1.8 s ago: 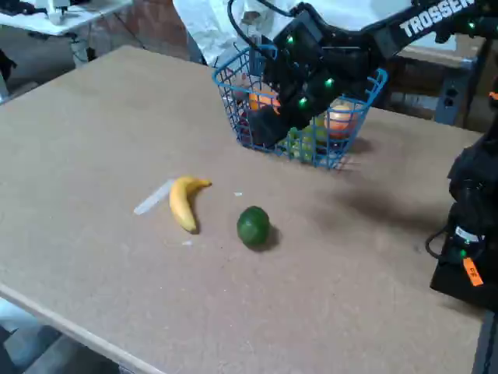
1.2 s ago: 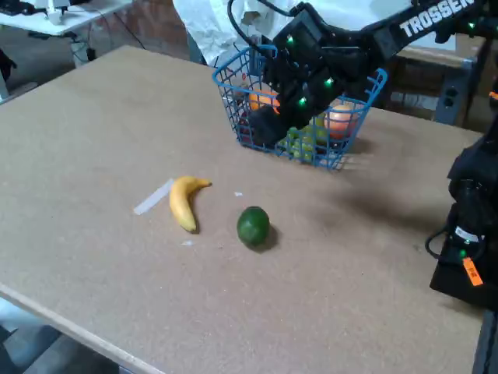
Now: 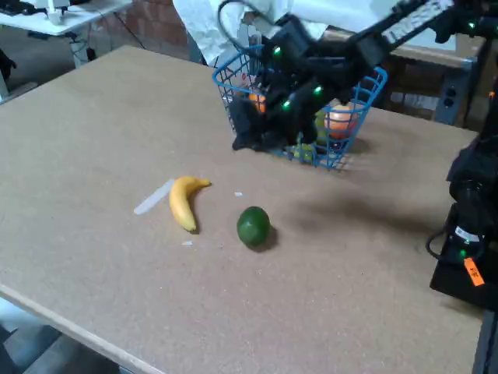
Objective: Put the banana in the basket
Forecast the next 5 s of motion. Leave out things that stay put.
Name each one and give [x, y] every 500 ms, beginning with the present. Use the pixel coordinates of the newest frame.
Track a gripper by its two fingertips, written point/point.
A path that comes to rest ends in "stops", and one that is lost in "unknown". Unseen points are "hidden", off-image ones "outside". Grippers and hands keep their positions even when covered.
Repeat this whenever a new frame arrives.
gripper: [236, 148]/[250, 148] [197, 170]/[224, 172] [175, 181]/[214, 185] [172, 183]/[210, 189] [169, 184]/[207, 192] [167, 190]/[204, 198] [164, 193]/[201, 201] [169, 196]/[206, 204] [170, 196]/[207, 203] [177, 194]/[192, 198] [183, 195]/[183, 195]

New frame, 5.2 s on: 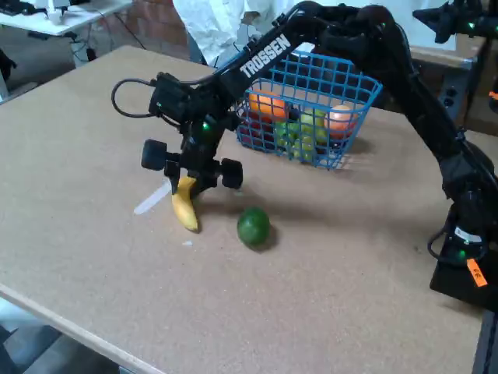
yellow banana: [184, 199] [175, 188] [167, 143] [235, 87] [278, 64] [287, 75] [287, 92] [297, 96] [304, 122] stops
gripper: [182, 194]/[182, 194] [171, 181]/[171, 181] [164, 133]/[164, 133] [230, 74]/[230, 74] [278, 52]/[279, 52] [287, 63]/[288, 63] [286, 84]/[286, 84] [292, 82]/[292, 82] [282, 84]/[301, 80] [279, 50]/[305, 47] [283, 15]/[310, 14]

